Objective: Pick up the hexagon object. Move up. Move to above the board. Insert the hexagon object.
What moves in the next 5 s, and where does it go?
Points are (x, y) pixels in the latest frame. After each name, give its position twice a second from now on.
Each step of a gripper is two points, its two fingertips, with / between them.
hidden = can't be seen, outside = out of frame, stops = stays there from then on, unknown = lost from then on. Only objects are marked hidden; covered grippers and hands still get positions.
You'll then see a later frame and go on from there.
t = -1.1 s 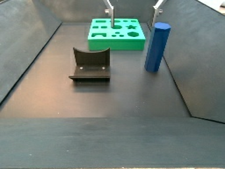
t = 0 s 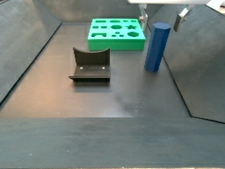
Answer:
blue hexagonal prism: (157, 47) (157, 47) (158, 46) (159, 42) (162, 36) (167, 24) (173, 8) (163, 1) (147, 0) hidden hidden
gripper: (145, 30)/(173, 30) (150, 41)/(166, 41) (151, 40)/(162, 39) (154, 40)/(165, 40) (157, 29)/(168, 29) (160, 17)/(173, 17) outside outside outside outside outside

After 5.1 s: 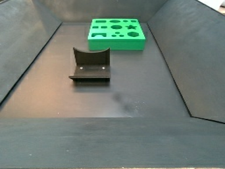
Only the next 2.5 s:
blue hexagonal prism: hidden hidden hidden (134, 12) (137, 14) (137, 18)
gripper: outside outside outside outside (132, 7)/(142, 7) (132, 8)/(142, 8)

